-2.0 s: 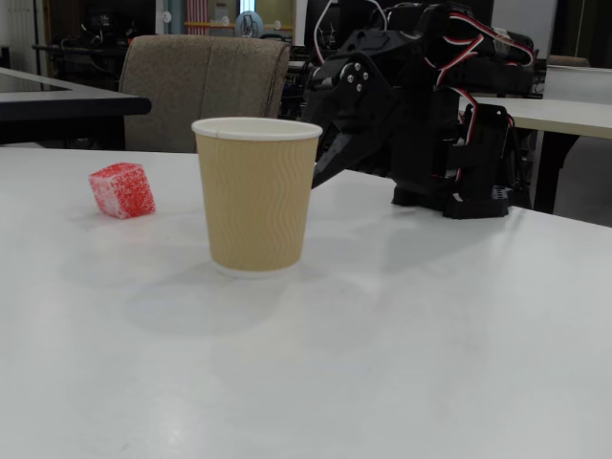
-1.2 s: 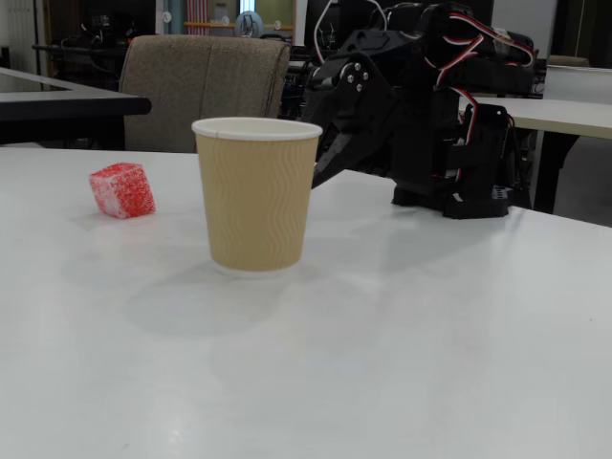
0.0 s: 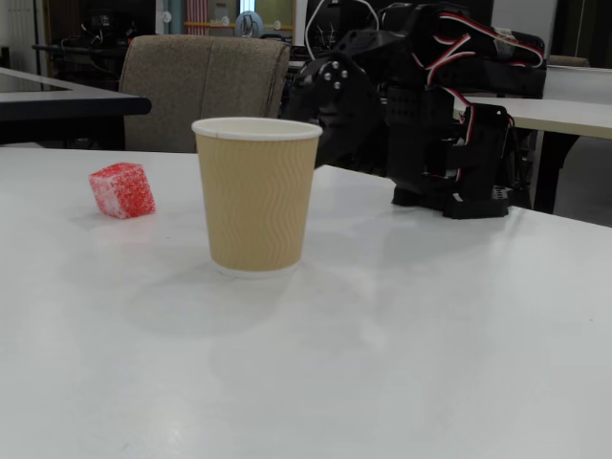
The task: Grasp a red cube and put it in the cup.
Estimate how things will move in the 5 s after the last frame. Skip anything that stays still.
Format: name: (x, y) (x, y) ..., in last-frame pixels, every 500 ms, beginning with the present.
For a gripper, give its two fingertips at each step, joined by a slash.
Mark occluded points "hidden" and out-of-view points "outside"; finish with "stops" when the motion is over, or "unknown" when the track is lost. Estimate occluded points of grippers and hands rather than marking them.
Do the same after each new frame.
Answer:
gripper: (281, 195)/(281, 195) (221, 134)/(221, 134) (223, 160)/(223, 160) (202, 160)/(202, 160) (154, 162)/(155, 166) (130, 164)/(132, 180) (128, 169)/(133, 198) (117, 171)/(120, 205) (104, 171)/(107, 208) (107, 189)/(111, 227) (107, 190)/(112, 227)

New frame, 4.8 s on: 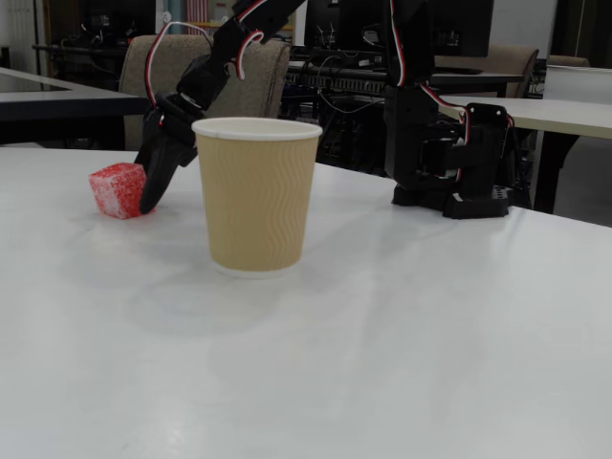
red cube: (122, 190) (122, 190) (122, 190) (124, 189) (127, 188) (128, 182) (133, 153) (153, 120) (176, 102) (200, 85) (212, 62)
gripper: (114, 195)/(120, 233) (92, 185)/(99, 223) (88, 190)/(95, 229) (96, 190)/(100, 227) (93, 194)/(95, 216) (93, 194)/(94, 205) (93, 162)/(94, 171) (109, 122)/(113, 129) (113, 74)/(118, 79) (153, 91)/(162, 96) (164, 65)/(176, 69)

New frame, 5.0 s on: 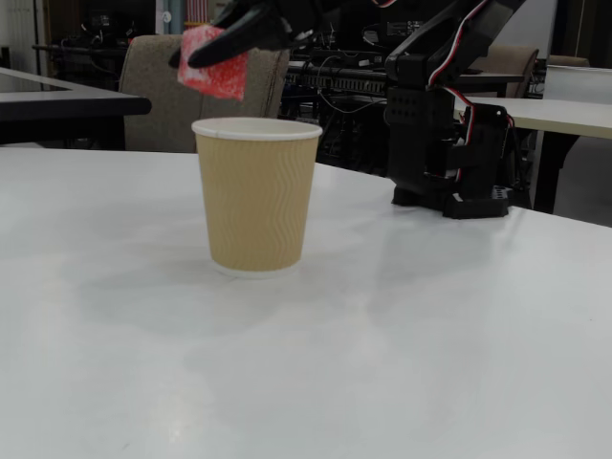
red cube: (212, 62) (236, 58) (251, 63) (253, 95) (253, 115) hidden hidden hidden hidden hidden hidden
gripper: (164, 65)/(176, 69) (186, 59)/(203, 63) (203, 65)/(223, 69) (204, 63)/(223, 67) (200, 62)/(237, 69) (192, 59)/(211, 61) (199, 103)/(199, 100) (232, 158)/(230, 154) (278, 189)/(274, 185) (309, 211)/(308, 211) (297, 207)/(297, 207)

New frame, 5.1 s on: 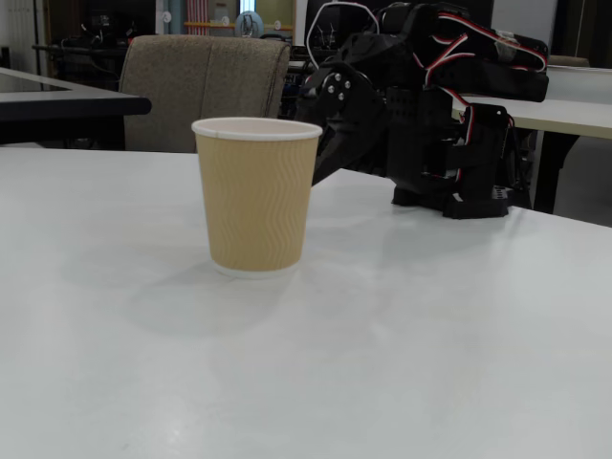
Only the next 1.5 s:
gripper: (294, 205)/(294, 205) (284, 198)/(284, 198) stops

